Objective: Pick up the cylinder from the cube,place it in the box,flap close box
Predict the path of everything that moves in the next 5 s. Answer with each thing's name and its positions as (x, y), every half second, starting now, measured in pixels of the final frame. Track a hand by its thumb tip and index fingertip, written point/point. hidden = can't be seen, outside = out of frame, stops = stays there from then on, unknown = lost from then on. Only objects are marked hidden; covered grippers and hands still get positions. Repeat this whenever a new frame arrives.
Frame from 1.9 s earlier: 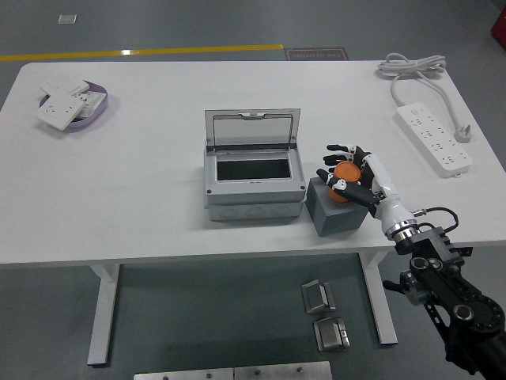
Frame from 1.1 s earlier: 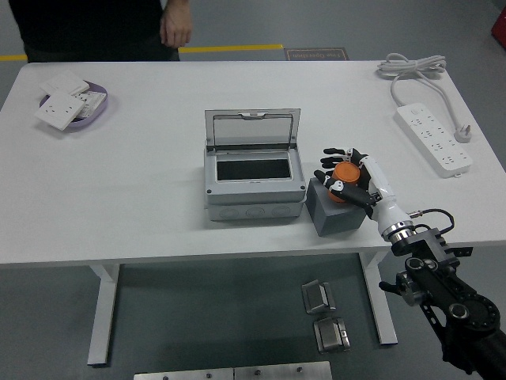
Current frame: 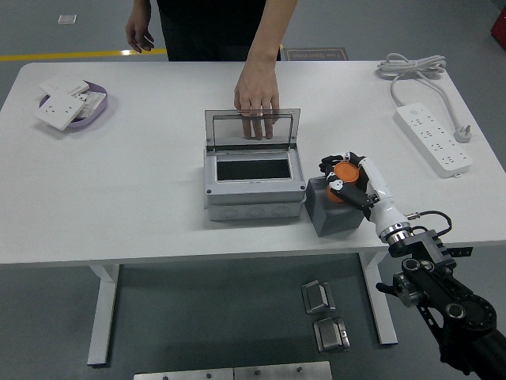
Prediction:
orange cylinder: (342, 181) (344, 177) (313, 144) (262, 143) (244, 154) (253, 157) (255, 158) (251, 160) (257, 168) hidden hidden
white and black robot hand: (327, 168)/(322, 161) (330, 161)/(325, 154) (294, 135)/(288, 127) (240, 145)/(234, 127) (227, 163)/(216, 139) (235, 162)/(224, 142) (237, 167)/(227, 144) (232, 170)/(219, 151) (224, 174)/(213, 154) (218, 128)/(216, 108) (235, 97)/(240, 79)
human hand on the left: (152, 46)/(141, 52) (157, 44)/(152, 49) stops
human hand on the right: (237, 109)/(247, 139) (240, 100)/(247, 139) stops

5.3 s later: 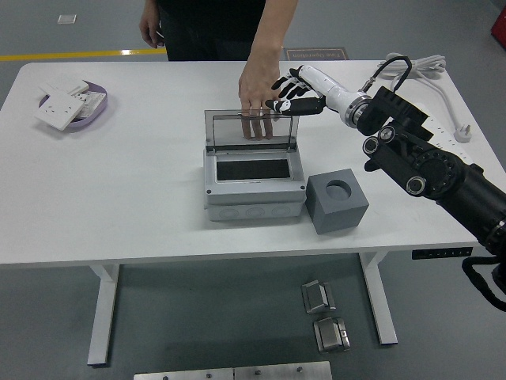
transparent hinged box lid: (252, 129) (252, 135) (252, 143) (253, 155) (254, 163) stops
white and black robot hand: (266, 103)/(272, 88) (249, 130)/(254, 112) (229, 157)/(231, 135) (249, 151)/(252, 129) (277, 135)/(281, 112) (366, 95)/(373, 77) (416, 77)/(423, 61) (415, 87)/(423, 68) (405, 95)/(417, 70) (397, 98)/(411, 70) (393, 100)/(407, 72)
human hand on the right: (240, 100)/(247, 139) (240, 100)/(247, 136) (240, 101)/(247, 133) (182, 82)/(189, 102) (109, 59)/(119, 69) outside outside outside outside outside outside

